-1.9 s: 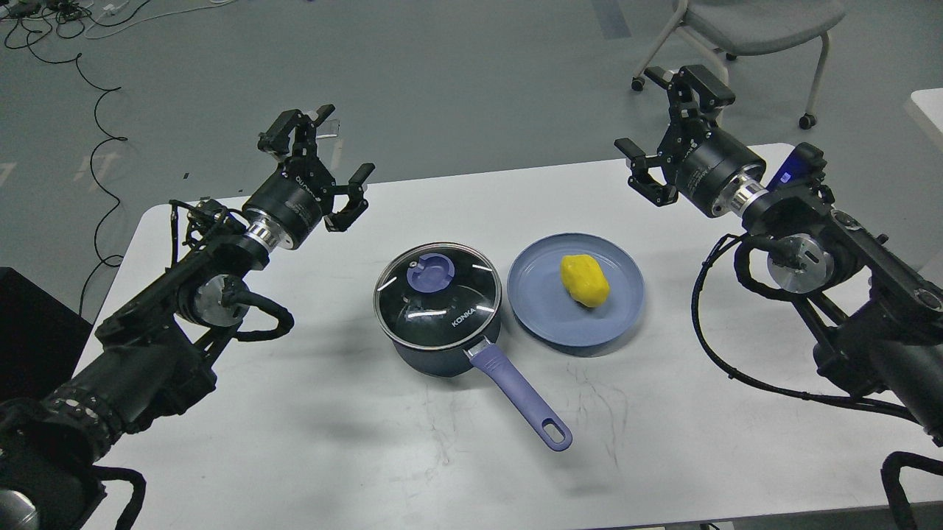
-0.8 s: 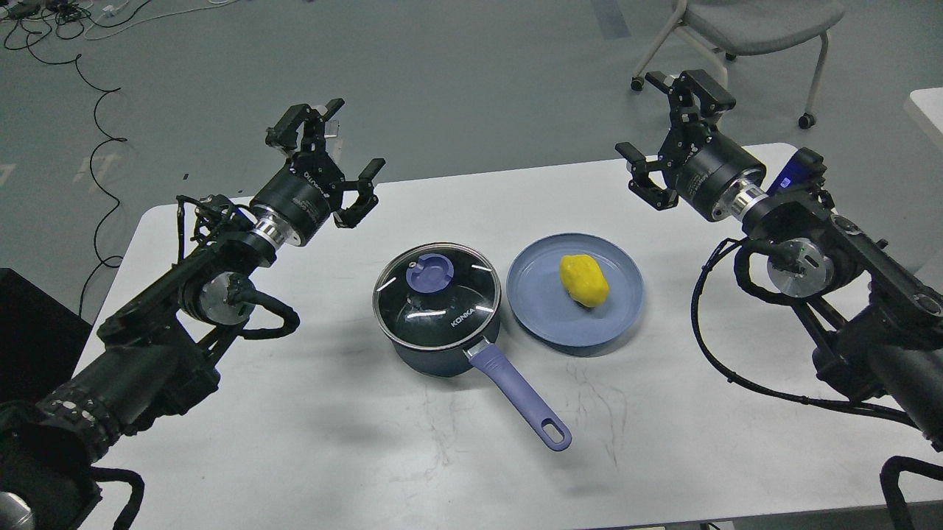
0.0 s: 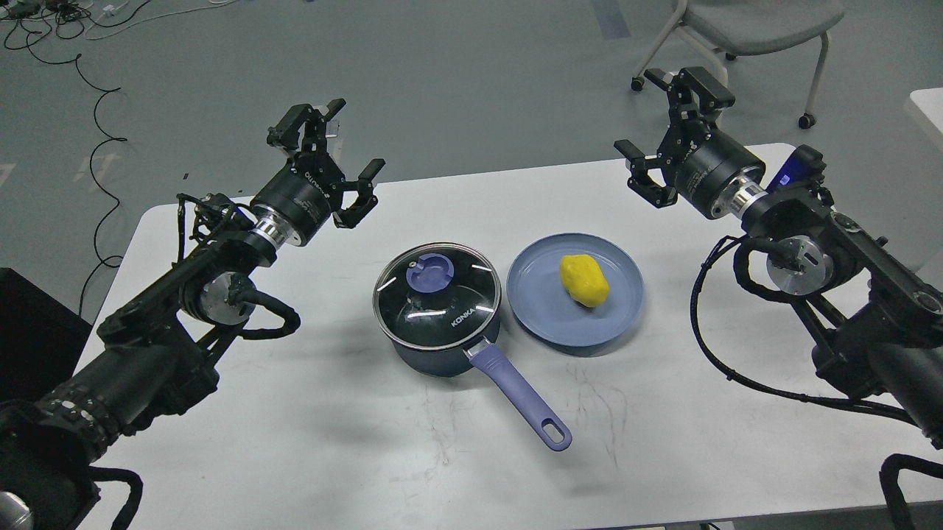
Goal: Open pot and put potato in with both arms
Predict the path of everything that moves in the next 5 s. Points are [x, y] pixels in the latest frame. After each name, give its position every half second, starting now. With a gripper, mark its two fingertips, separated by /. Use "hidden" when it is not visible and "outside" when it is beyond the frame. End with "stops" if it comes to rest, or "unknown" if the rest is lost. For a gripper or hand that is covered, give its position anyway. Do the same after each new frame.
robot's left gripper: [334, 97]/[374, 151] [333, 95]/[373, 149] [316, 78]/[356, 133] [388, 108]/[359, 118] [445, 231]/[405, 181] [453, 282]/[418, 235] [449, 283]/[414, 238] [463, 287]/[428, 241] [458, 294]/[424, 248] [457, 285]/[434, 255] [457, 293]/[438, 266]
robot's right gripper: [652, 71]/[621, 136] [652, 69]/[621, 135] [654, 68]/[623, 134] [664, 68]/[633, 134] [667, 70]/[635, 135] [668, 69]/[637, 134] [671, 69]/[639, 134] [671, 71]/[640, 136] [672, 72]/[641, 137] [677, 75]/[646, 140] [679, 80]/[648, 144]

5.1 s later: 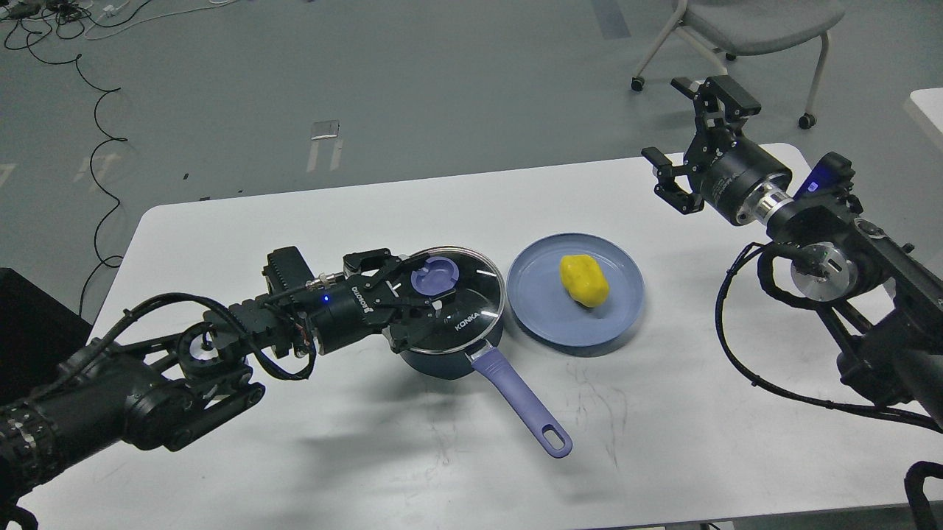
glass lid with blue knob: [443, 297] [435, 246] [340, 252] [291, 298] [297, 324] [300, 331] stops
robot's left gripper: [457, 290]/[438, 263] [447, 236]/[426, 210] [331, 223]/[306, 203] [291, 289]/[265, 275] [307, 311]/[280, 298] [313, 325]/[275, 307] [293, 230]/[247, 224] [217, 41]/[210, 88] [204, 24]/[216, 81] [192, 40]/[203, 95] [192, 47]/[202, 101]
robot's right gripper: [679, 80]/[648, 144] [679, 80]/[649, 144] [680, 78]/[649, 143] [690, 76]/[659, 140] [692, 75]/[661, 140] [696, 74]/[666, 139] [697, 71]/[667, 136] [607, 177]/[645, 198] [585, 260]/[632, 244] [568, 272]/[615, 258] [561, 270]/[607, 257]

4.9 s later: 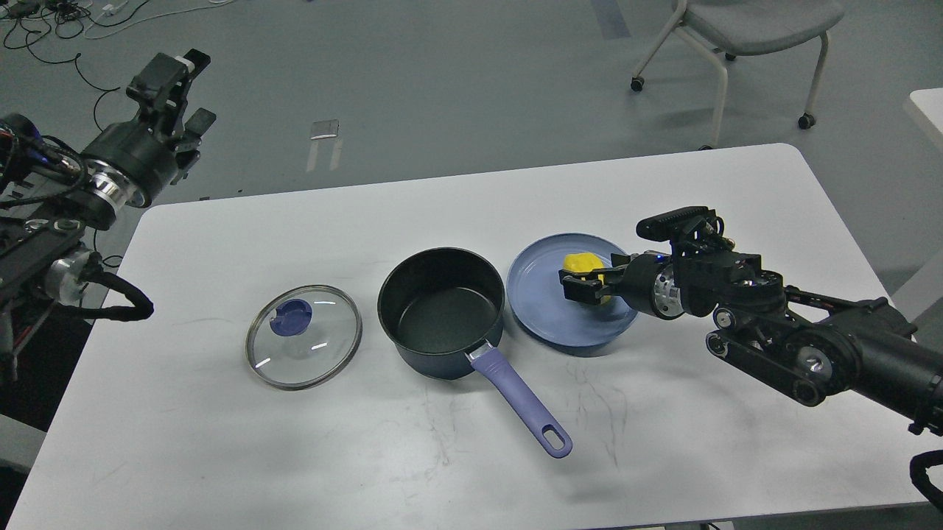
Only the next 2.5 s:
yellow potato: [588, 277] [583, 277] [567, 240] [512, 210] [447, 266] [421, 302]
robot's right gripper: [561, 273]/[608, 259] [561, 281]/[592, 270] [571, 261]/[590, 255] [489, 207]/[509, 202] [424, 277]/[448, 267] [405, 241]/[456, 236]

